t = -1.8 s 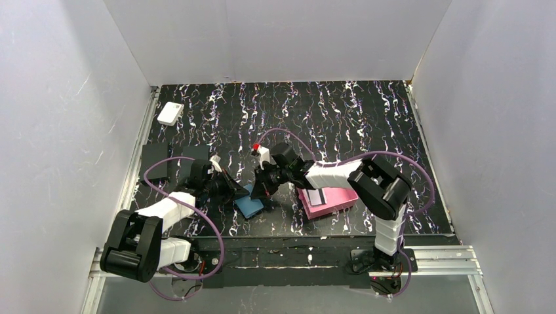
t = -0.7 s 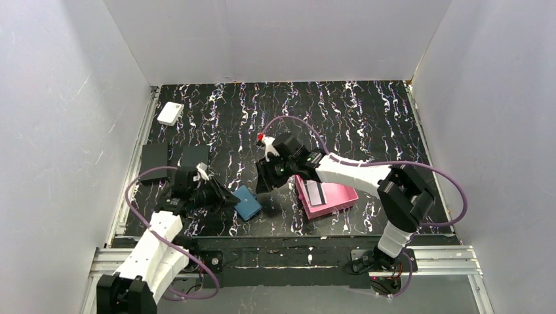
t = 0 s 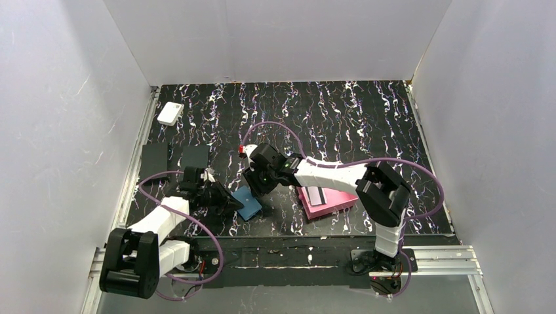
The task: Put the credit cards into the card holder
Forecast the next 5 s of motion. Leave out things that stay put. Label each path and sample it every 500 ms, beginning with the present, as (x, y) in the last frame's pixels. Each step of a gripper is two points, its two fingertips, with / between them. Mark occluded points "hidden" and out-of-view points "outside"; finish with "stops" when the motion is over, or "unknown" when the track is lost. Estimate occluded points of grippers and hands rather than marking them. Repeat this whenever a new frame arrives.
blue card holder: (247, 203) (247, 203) (247, 203) (247, 203) (247, 203) (247, 203) (247, 203) (247, 203) (245, 204) (242, 204) (236, 207)
robot's left gripper: (243, 206)/(243, 206) (243, 206)/(243, 206) (243, 206)/(243, 206) (243, 206)/(243, 206) (243, 206)/(243, 206) (243, 206)/(243, 206) (243, 206)/(243, 206) (243, 207)/(243, 207) (243, 206)/(243, 206) (243, 207)/(243, 207) (232, 209)/(233, 207)
robot's right gripper: (252, 195)/(260, 189) (250, 193)/(257, 187) (251, 192)/(252, 191) (251, 192)/(251, 192) (247, 195)/(248, 195) (246, 198)/(246, 197) (246, 198)/(246, 198) (245, 200)/(246, 200) (245, 201)/(245, 201) (237, 203)/(238, 202) (231, 208)/(232, 207)

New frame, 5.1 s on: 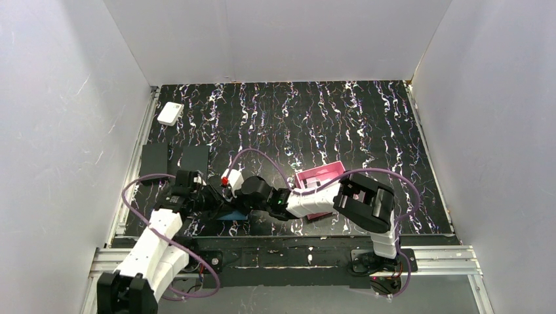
robot's left gripper: (233, 210)/(235, 208) (221, 210)/(221, 210) (225, 213)/(225, 213) (226, 213)/(226, 213) (226, 213)/(226, 213) (226, 213)/(226, 213) (227, 212)/(227, 212) (232, 211)/(232, 211) (225, 210)/(225, 210) stops
robot's right gripper: (232, 207)/(232, 206) (230, 210)/(230, 209) (232, 210)/(233, 209) (233, 212)/(233, 211) (233, 216)/(233, 213) (232, 218)/(232, 209) (232, 218)/(233, 205) (241, 233)/(246, 214) (251, 210)/(259, 194) (239, 205)/(243, 196) (232, 203)/(235, 197)

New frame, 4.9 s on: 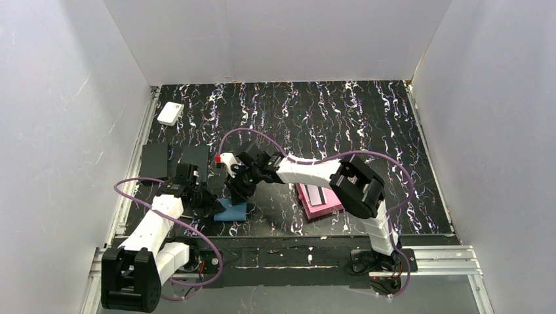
robot's left gripper: (224, 210)/(224, 210) (225, 209)/(225, 209) (225, 209)/(225, 209) (233, 201)/(233, 201) (237, 198)/(237, 198) (237, 198)/(237, 198) (237, 196)/(237, 196) (223, 196)/(233, 186) (223, 206)/(224, 204) (229, 207)/(229, 207) (230, 207)/(230, 207)
robot's right gripper: (232, 204)/(235, 197) (229, 200)/(232, 193) (229, 199)/(229, 199) (244, 200)/(244, 200) (244, 200)/(244, 200) (242, 200)/(242, 200) (238, 202)/(238, 202) stops

